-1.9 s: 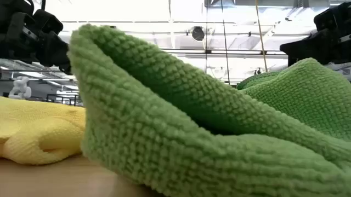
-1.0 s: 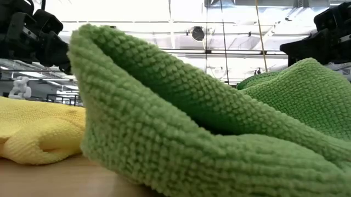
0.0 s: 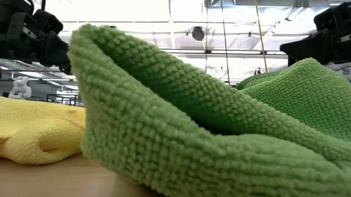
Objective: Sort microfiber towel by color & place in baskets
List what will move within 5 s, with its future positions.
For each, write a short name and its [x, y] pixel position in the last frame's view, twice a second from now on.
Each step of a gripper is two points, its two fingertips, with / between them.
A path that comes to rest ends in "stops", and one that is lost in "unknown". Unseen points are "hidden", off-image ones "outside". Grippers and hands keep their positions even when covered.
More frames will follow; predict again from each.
robot's left gripper: [90, 57]/[89, 56] [90, 57]/[89, 56] [90, 57]/[89, 56] [90, 57]/[89, 56] [90, 57]/[89, 56] [92, 56]/[91, 55] [94, 55]/[94, 55] [95, 46]/[95, 45] outside outside [134, 26]/[133, 25]
robot's right gripper: [281, 47]/[281, 47] [281, 47]/[281, 47] [280, 47]/[280, 47] [281, 34]/[281, 34] [283, 19]/[283, 19] outside outside outside [245, 18]/[245, 18] [238, 49]/[238, 49] [209, 62]/[209, 62]

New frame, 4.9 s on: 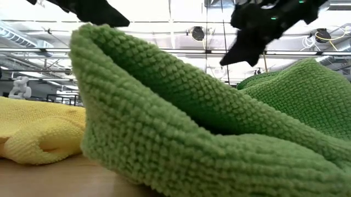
blue microfiber towel: hidden hidden hidden hidden hidden hidden hidden [202, 15] [207, 12] [214, 8] [219, 8]
robot's left gripper: [131, 25]/[130, 24] [135, 24]/[135, 23] [131, 33]/[131, 32] [130, 35]/[130, 35] [133, 30]/[133, 29] [133, 30]/[133, 29] [134, 32]/[133, 32] [158, 19]/[158, 19] [178, 13]/[178, 13] outside outside
robot's right gripper: [216, 63]/[216, 63] [185, 56]/[185, 56] [174, 92]/[174, 92] [177, 104]/[181, 103] [181, 120]/[184, 118] [186, 127]/[186, 127] [187, 75]/[187, 75] outside outside outside outside

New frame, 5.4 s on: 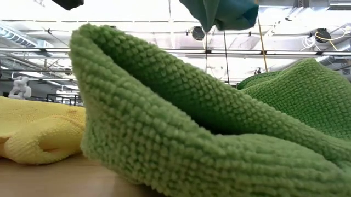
blue microfiber towel: [222, 9] [206, 21] [199, 24] [199, 23] [199, 23] [208, 20] [234, 16] [253, 15] [250, 21] [244, 45] [243, 77]
robot's left gripper: outside outside [188, 1]/[189, 1] outside outside outside outside outside/[190, 1] [184, 1]/outside [188, 5]/[194, 0] [190, 7]/outside
robot's right gripper: outside outside outside [199, 22]/[208, 15] [191, 24]/[195, 22] [204, 20]/[204, 19] [240, 15]/[240, 15] [249, 9]/[249, 9] [254, 27]/[254, 27] [242, 49]/[242, 49] [245, 84]/[245, 83]

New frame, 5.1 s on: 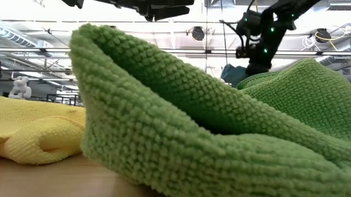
blue microfiber towel: hidden hidden hidden hidden hidden hidden hidden hidden hidden [146, 40] [155, 33]
robot's left gripper: [190, 9]/[193, 0] [189, 12]/[193, 4] [185, 21]/[187, 15] [142, 49]/[146, 45] [103, 77]/[106, 79] [55, 98]/[56, 105] [45, 125]/[46, 132] [70, 130]/[70, 130] [113, 80]/[113, 79] [144, 26]/[144, 25] [154, 18]/[153, 17]
robot's right gripper: [249, 88]/[249, 87] [255, 95]/[257, 92] [258, 94]/[262, 88] [244, 44]/[249, 49] outside/[238, 18] [261, 5]/[239, 28] [245, 3]/[229, 25] outside/[222, 15] [217, 6]/[211, 25] outside outside/[180, 3]

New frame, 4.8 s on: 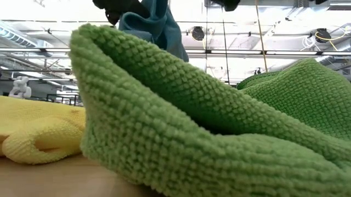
blue microfiber towel: [155, 34] [157, 32] [158, 29] [159, 25] [164, 28] [164, 28] [174, 16] [190, 2] [189, 4] [183, 15] [178, 18]
robot's left gripper: [149, 18]/[149, 16] [158, 15]/[158, 14] outside outside outside outside outside [153, 11]/[155, 8] outside outside outside
robot's right gripper: outside [174, 0]/[177, 18] outside/[175, 15] outside/[175, 12] outside/[174, 7] outside/[175, 1] outside outside outside outside outside

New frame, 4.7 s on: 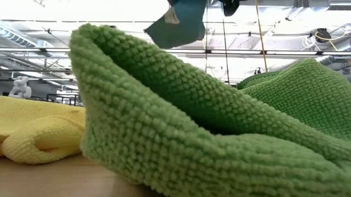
blue microfiber towel: [180, 21] [176, 16] [179, 16] [188, 17] [196, 18] [206, 24] [229, 46] hidden hidden hidden hidden
robot's left gripper: outside outside outside outside outside outside [161, 3]/[168, 1] [161, 8]/[169, 6] [163, 7]/[170, 3] [163, 8]/[170, 5] [153, 20]/[162, 23]
robot's right gripper: outside outside outside outside outside outside [218, 30]/[219, 29] [248, 77]/[249, 76] [262, 97]/[266, 95] [259, 80]/[269, 77] [239, 54]/[247, 56]

